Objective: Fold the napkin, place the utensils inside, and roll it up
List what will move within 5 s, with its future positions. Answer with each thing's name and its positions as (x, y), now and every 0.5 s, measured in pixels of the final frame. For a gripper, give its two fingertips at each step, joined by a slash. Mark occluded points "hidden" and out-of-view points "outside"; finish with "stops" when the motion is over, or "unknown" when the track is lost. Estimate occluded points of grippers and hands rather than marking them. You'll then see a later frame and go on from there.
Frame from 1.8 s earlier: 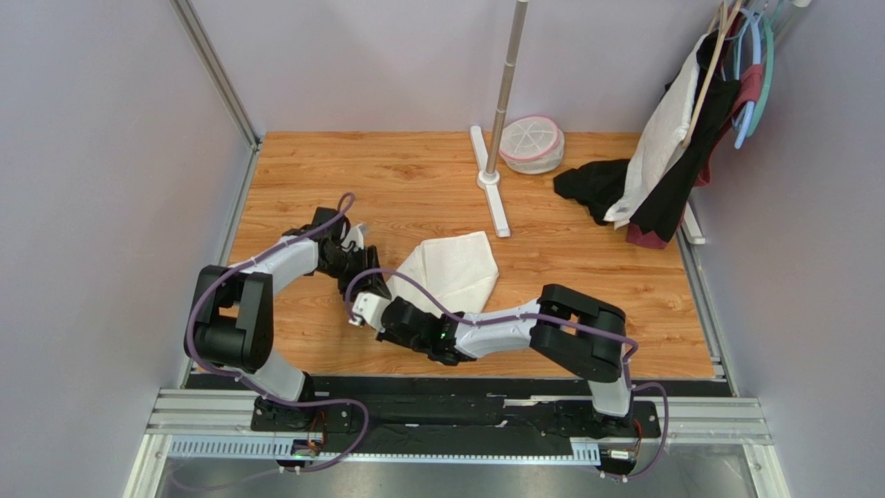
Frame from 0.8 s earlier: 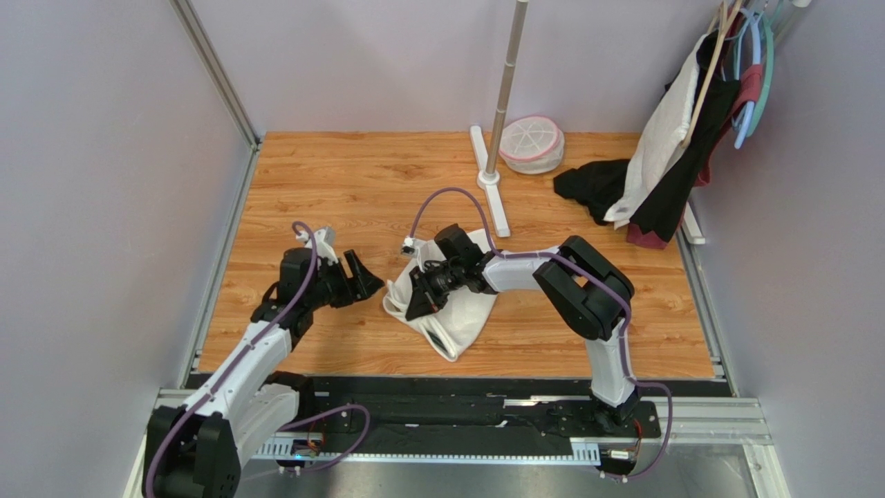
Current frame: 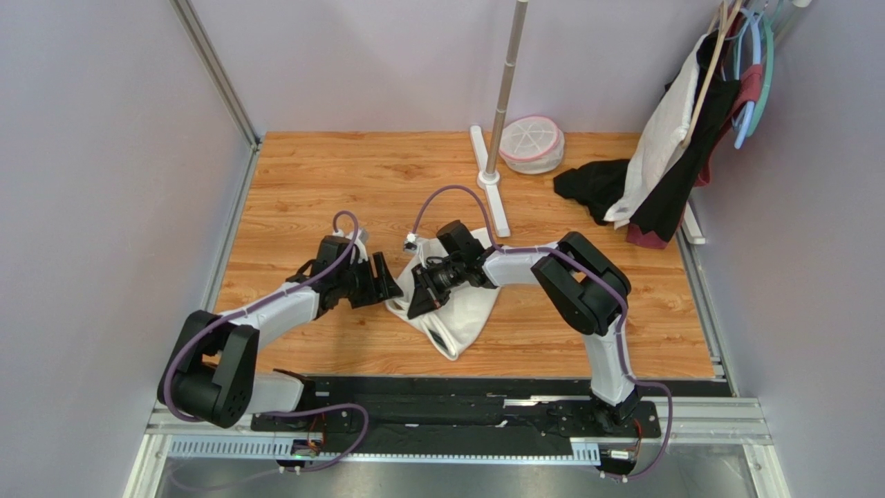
robot's left gripper: (382, 298)/(402, 293) (397, 301)/(403, 298) (403, 298)/(403, 298) (399, 294)/(399, 294) (399, 295)/(399, 295) (398, 295)/(398, 295) (399, 295)/(399, 295) (397, 295)/(397, 295) (372, 281)/(391, 276) (364, 295)/(384, 289) (386, 305)/(400, 299)
robot's right gripper: (410, 313)/(410, 313) (410, 312)/(410, 312) (414, 310)/(421, 304) (423, 322)/(435, 308) (426, 337)/(438, 320) (426, 343)/(435, 328) (431, 340)/(435, 333) (430, 335)/(431, 333) (418, 330)/(419, 329) stops

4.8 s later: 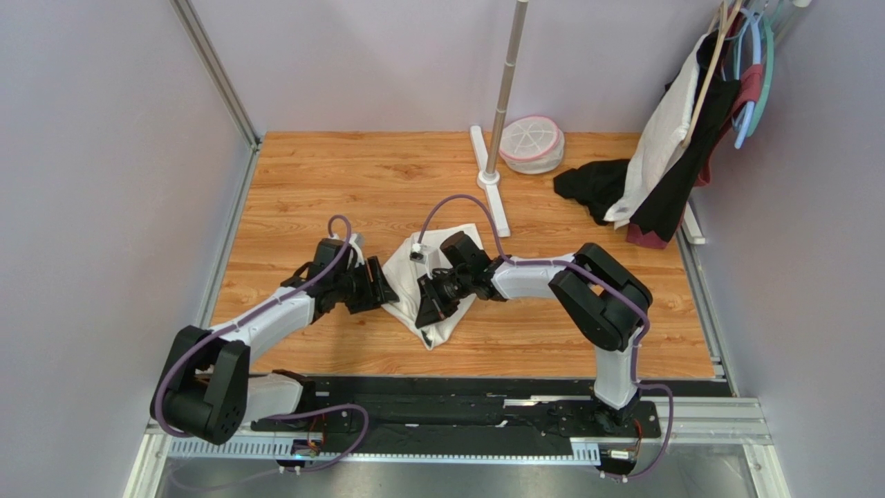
robot's left gripper: (380, 304)/(397, 298) (403, 302)/(403, 302) (408, 301)/(408, 301) (396, 283)/(397, 283) (389, 304)/(390, 304) (396, 301)/(396, 301) (400, 296)/(400, 296) (405, 295)/(405, 295) stops
robot's right gripper: (417, 325)/(418, 325) (418, 324)/(418, 324) (418, 324)/(418, 323) (418, 323)/(418, 323) (418, 323)/(418, 323) (418, 323)/(419, 323) (417, 322)/(418, 322) (423, 321)/(434, 315) (414, 343)/(424, 329) (425, 346)/(431, 337) (428, 343)/(431, 338)

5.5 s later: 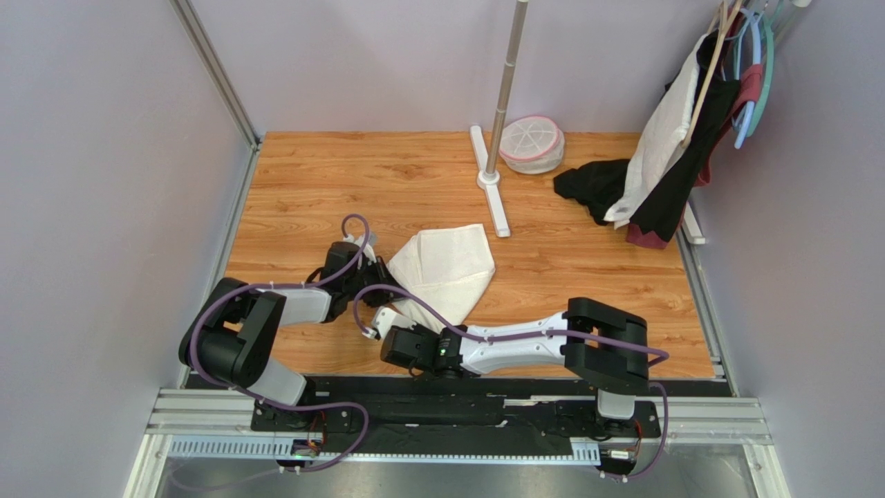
white cloth napkin: (441, 279) (441, 279) (441, 279) (441, 279) (441, 277) (441, 277) (437, 274) (430, 267) stops
robot's left gripper: (408, 295)/(408, 295) (409, 295)/(409, 295) (409, 295)/(409, 295) (408, 295)/(408, 295) (408, 295)/(408, 295) (408, 295)/(408, 295) (408, 295)/(408, 295) (386, 283)/(402, 280) (356, 288)/(375, 282) (355, 289)/(373, 283) (361, 280)/(378, 273)
robot's right gripper: (427, 346)/(429, 342) (426, 346)/(428, 343) (427, 343)/(427, 343) (437, 323)/(437, 323) (425, 331)/(437, 315) (420, 331)/(435, 311) (429, 317)/(430, 316) (426, 304)/(426, 304) stops

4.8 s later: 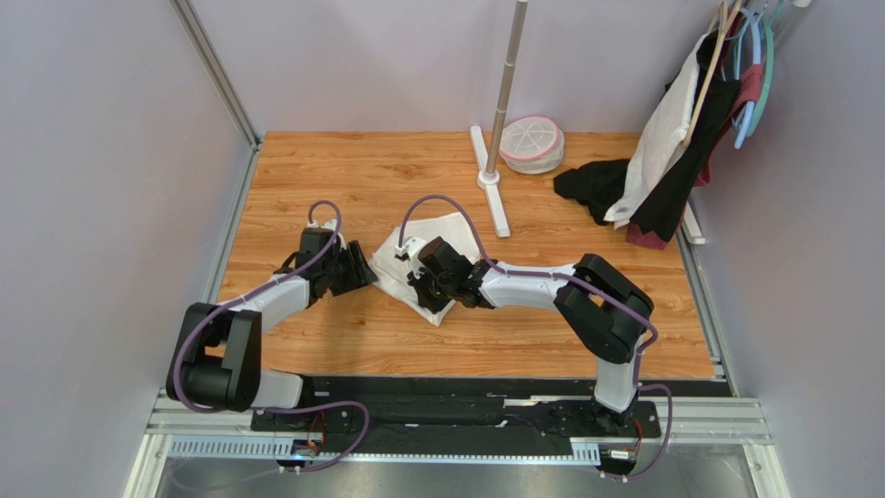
white cloth napkin: (426, 264) (426, 266) (429, 267) (439, 276) (451, 293) (458, 300) (466, 304) (468, 304) (470, 304) (469, 304) (460, 303)
robot's left gripper: (359, 284)/(376, 277) (364, 273)/(381, 265) (367, 270)/(379, 264) (373, 293)/(389, 285) (384, 300)/(400, 292) (395, 296)/(406, 290) (408, 291)/(411, 290) (409, 292)/(411, 290) (409, 292)/(411, 291) (407, 293)/(410, 292) (388, 297)/(406, 290)
robot's right gripper: (423, 304)/(423, 303) (421, 303)/(422, 303) (422, 303)/(422, 303) (434, 319)/(434, 319) (442, 337)/(443, 337) (444, 341)/(444, 341) (446, 343)/(453, 337) (427, 322)/(445, 306) (420, 334)/(433, 319) (423, 331)/(435, 318) (429, 324)/(431, 322)

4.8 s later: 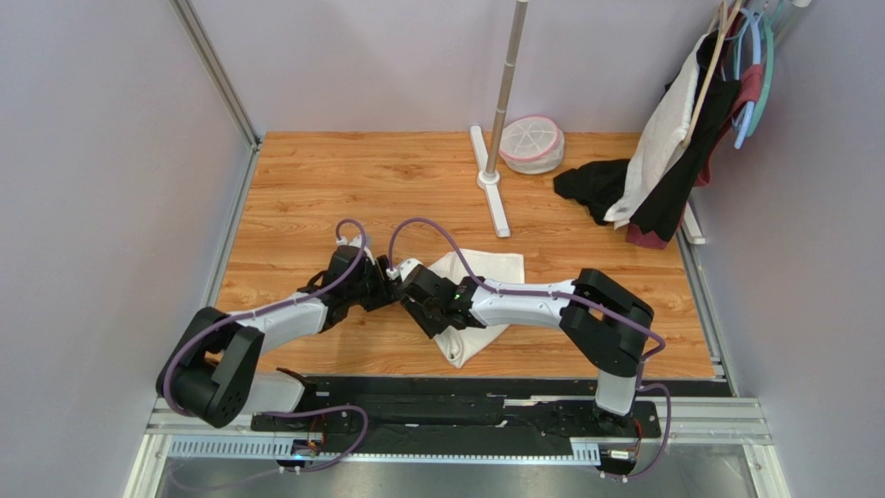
white cloth napkin: (467, 303) (445, 303) (444, 305) (446, 304) (448, 302) (452, 300) (451, 300) (452, 302) (457, 302) (459, 300) (456, 294)
robot's left gripper: (395, 298)/(410, 292) (379, 304)/(398, 298) (375, 312)/(396, 306) (394, 307)/(396, 306) (398, 307)/(398, 307) (404, 305)/(404, 305) (399, 305)/(408, 303) (375, 297)/(394, 293) (384, 303)/(400, 300) (398, 301)/(408, 298) (405, 293)/(405, 293)
robot's right gripper: (427, 327)/(435, 319) (419, 336)/(420, 336) (421, 337)/(422, 337) (424, 337)/(424, 337) (431, 327)/(442, 317) (425, 346)/(436, 328) (432, 336)/(434, 333) (433, 336)/(434, 334) (435, 331)/(436, 330) (435, 329)/(437, 329) (438, 315)/(449, 310)

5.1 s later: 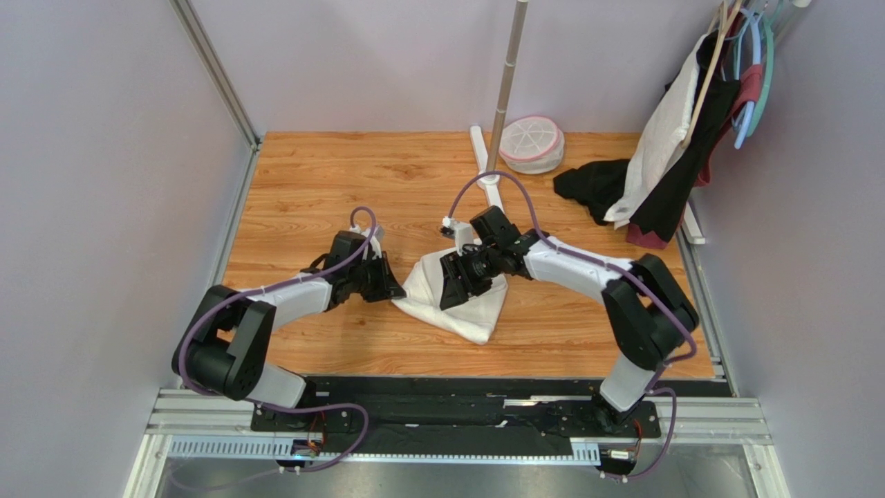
robot's left gripper: (404, 293)/(404, 293) (404, 293)/(404, 293) (404, 293)/(404, 293) (378, 273)/(396, 270) (385, 280)/(400, 278) (401, 276)/(405, 276) (408, 276)/(408, 276) (409, 276)/(409, 276) (409, 276)/(410, 276) (387, 269)/(406, 267) (387, 287)/(402, 284)
robot's right gripper: (441, 308)/(453, 300) (454, 337)/(469, 321) (462, 335)/(468, 328) (459, 334)/(464, 330) (455, 330)/(458, 329) (456, 328)/(459, 328) (458, 307)/(471, 303) (433, 312)/(447, 295) (441, 316)/(450, 303) (441, 314)/(444, 310) (433, 325)/(435, 322)

